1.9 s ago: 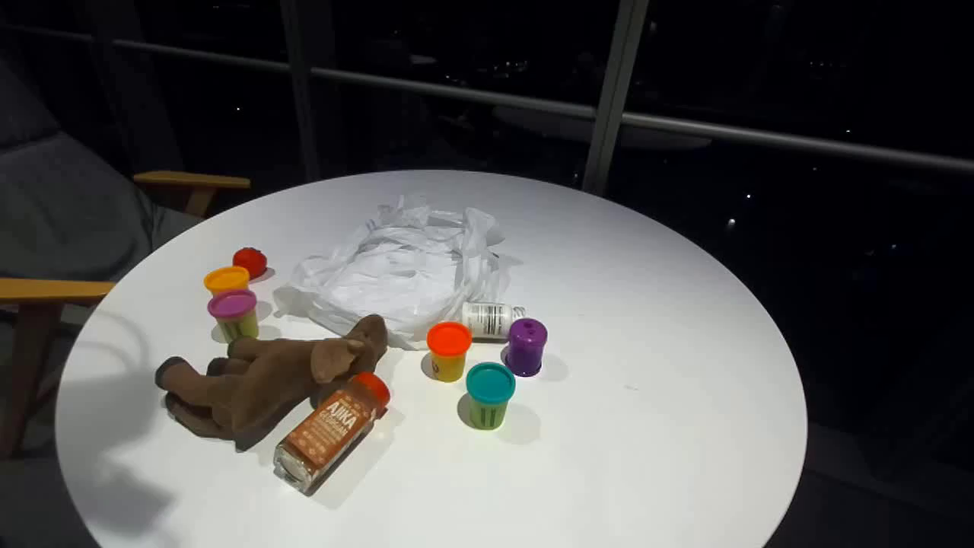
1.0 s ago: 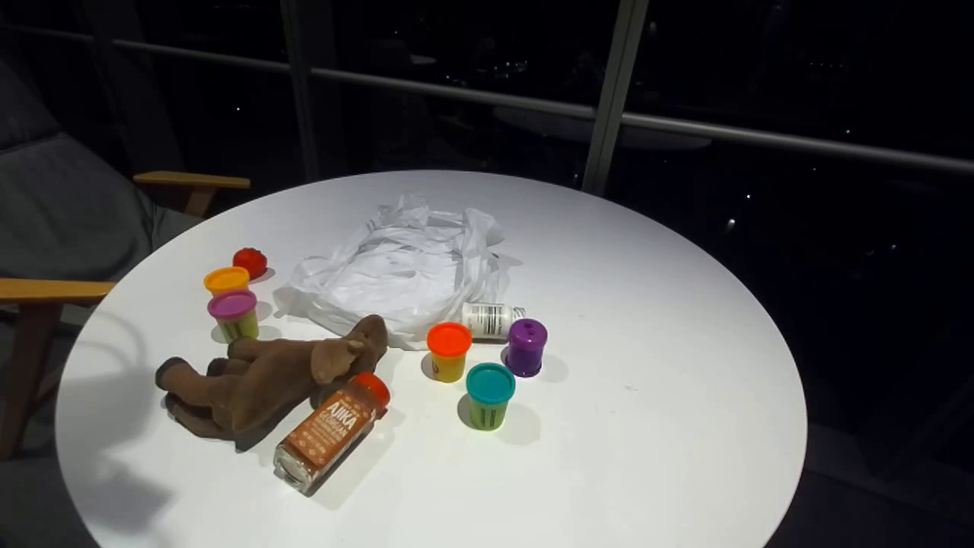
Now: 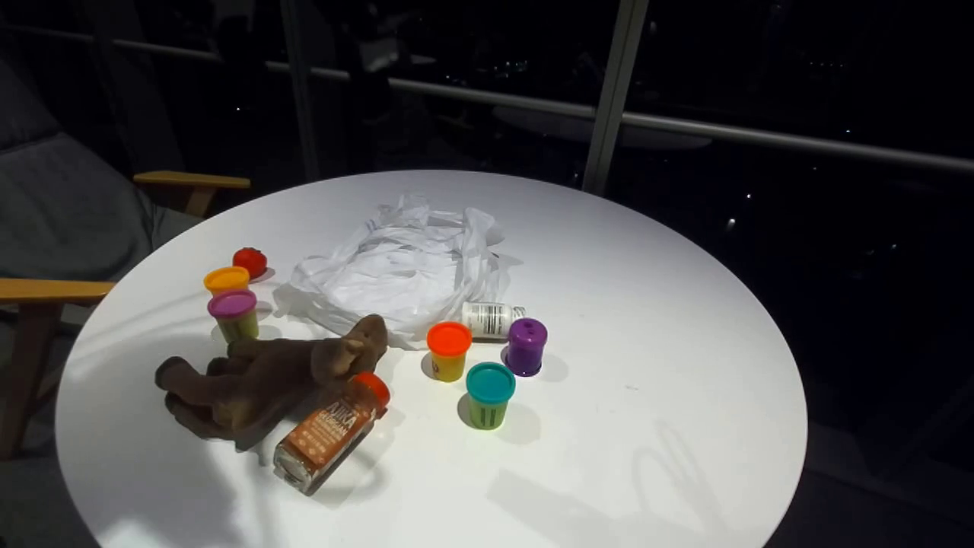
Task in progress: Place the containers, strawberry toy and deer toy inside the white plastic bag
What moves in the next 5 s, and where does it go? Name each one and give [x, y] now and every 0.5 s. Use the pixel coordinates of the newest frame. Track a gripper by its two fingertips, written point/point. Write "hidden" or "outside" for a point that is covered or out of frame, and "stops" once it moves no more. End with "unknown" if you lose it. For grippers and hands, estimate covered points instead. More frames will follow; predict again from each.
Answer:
green tub with teal lid: [490, 396] [490, 396] [490, 396] [490, 396] [490, 396] [490, 399] [493, 406] [482, 386] [450, 330] [419, 273] [435, 272]
gripper: [380, 113]/[270, 104] [501, 271]/[411, 240] [510, 362]/[433, 320] [511, 406]/[443, 361] [527, 405]/[463, 362] [541, 411]/[477, 366] [535, 432]/[473, 386] [525, 417]/[487, 391] [509, 276]/[469, 265] [431, 257]/[400, 250] [454, 281]/[426, 274]

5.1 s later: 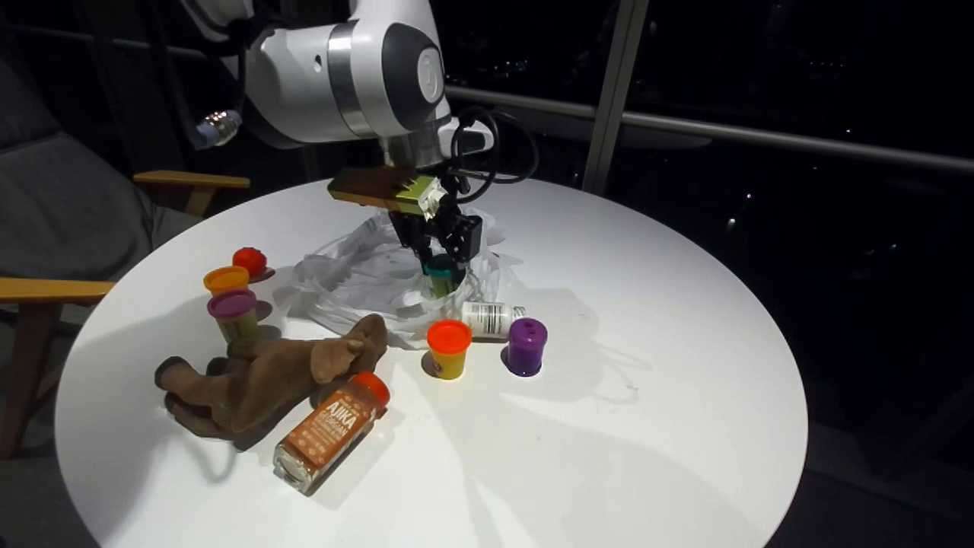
purple container: [525, 347] [525, 347] [525, 347] [525, 347] [525, 347] [525, 347] [532, 354] [527, 332] [485, 269] [438, 242] [420, 268]
gripper: [460, 280]/[431, 273] [473, 219]/[423, 206] [582, 240]/[520, 222] [575, 325]/[517, 293] [565, 352]/[510, 317] [570, 351]/[518, 315] [564, 358]/[527, 330] [549, 349]/[525, 326] [524, 243]/[497, 230] [460, 250]/[434, 242] [430, 290]/[406, 277]

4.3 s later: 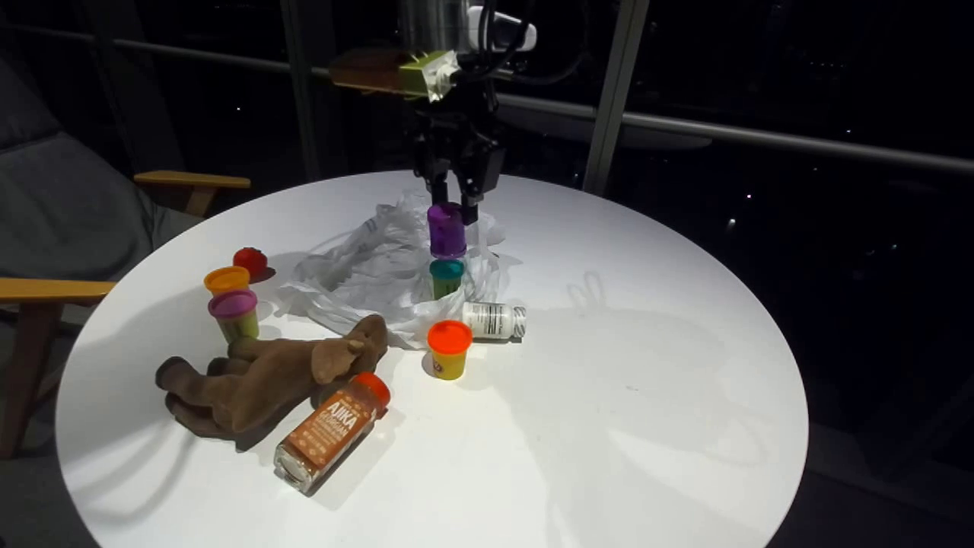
purple container: [446, 230] [428, 256] [410, 282] [396, 303] stops
yellow tub with red-orange lid: [449, 350] [449, 350] [449, 350] [449, 350] [449, 350] [449, 350] [451, 350] [455, 349] [459, 349] [451, 292] [398, 251]
gripper: [472, 222]/[446, 214] [451, 284]/[425, 274] [414, 288]/[390, 274] [421, 302]/[393, 286] [457, 266]/[407, 238] [472, 305]/[409, 274] [464, 340]/[401, 309] [486, 363]/[423, 334] [484, 364]/[441, 344] [504, 302]/[469, 289] [411, 234]/[379, 227]

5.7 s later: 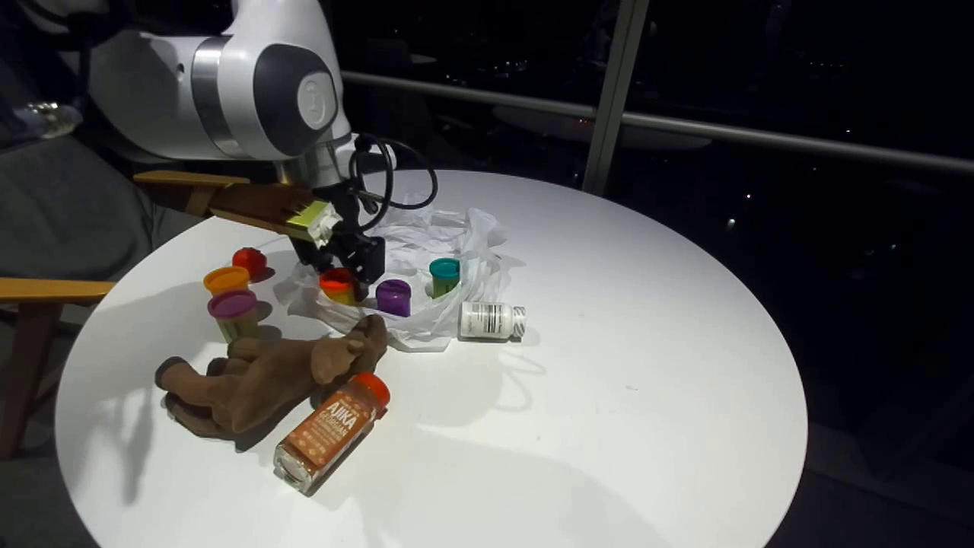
gripper: [362, 298]/[334, 291] [366, 283]/[328, 274] [371, 188]/[318, 182] [418, 208]/[352, 207] [398, 345]/[309, 334] [331, 428]/[236, 411] [332, 438]/[243, 420] [348, 428]/[263, 407] [374, 449]/[288, 423] [372, 470]/[288, 438] [363, 470]/[283, 435]

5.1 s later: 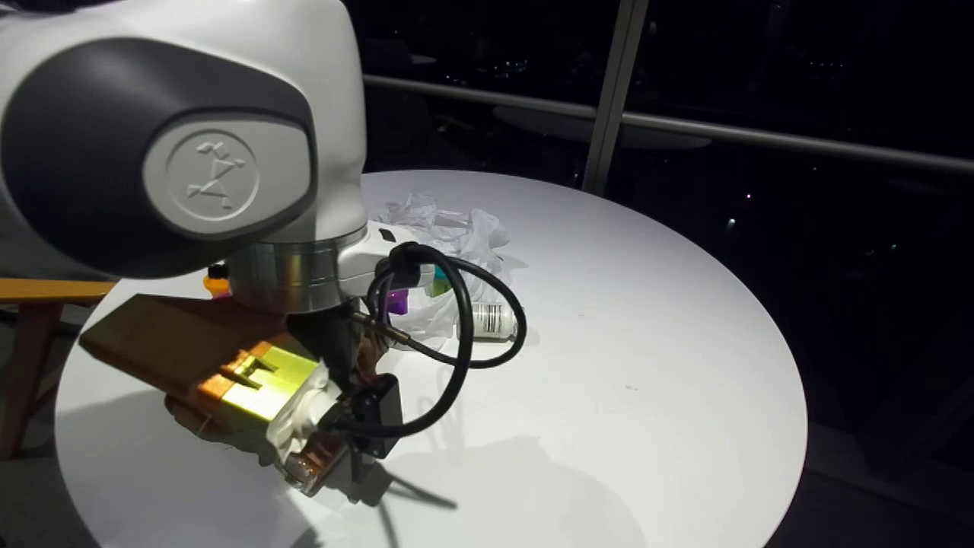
spice bottle with red cap: [330, 434] [330, 434] [336, 434] [398, 347] [396, 307] [389, 271] [385, 240] [393, 249] [402, 257] stops
gripper: [361, 470]/[281, 435] [361, 472]/[282, 438] [342, 470]/[300, 452] [408, 394]/[365, 381] [432, 241]/[392, 242] [384, 265]/[354, 265] [402, 251]/[376, 251] [416, 257]/[390, 257] [420, 242]/[377, 244] [348, 180]/[297, 184] [244, 243]/[185, 242]

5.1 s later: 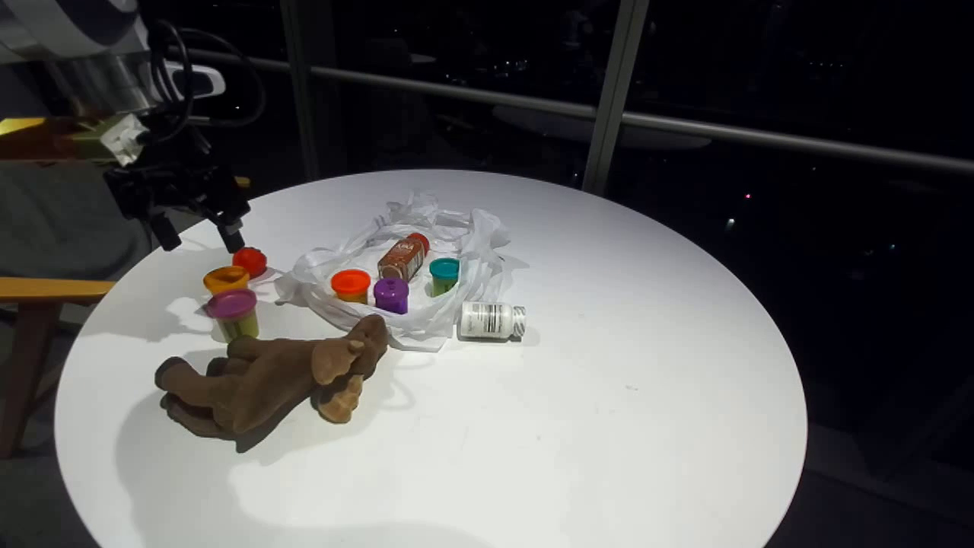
gripper: [236, 247]/[176, 246] [223, 265]/[161, 268] [236, 247]/[175, 257] [240, 257]/[179, 267] [252, 255]/[192, 265] [265, 245]/[206, 256] [324, 223]/[272, 230] [322, 231]/[269, 237] [321, 232]/[268, 238] [300, 223]/[244, 230] [283, 219]/[223, 226]

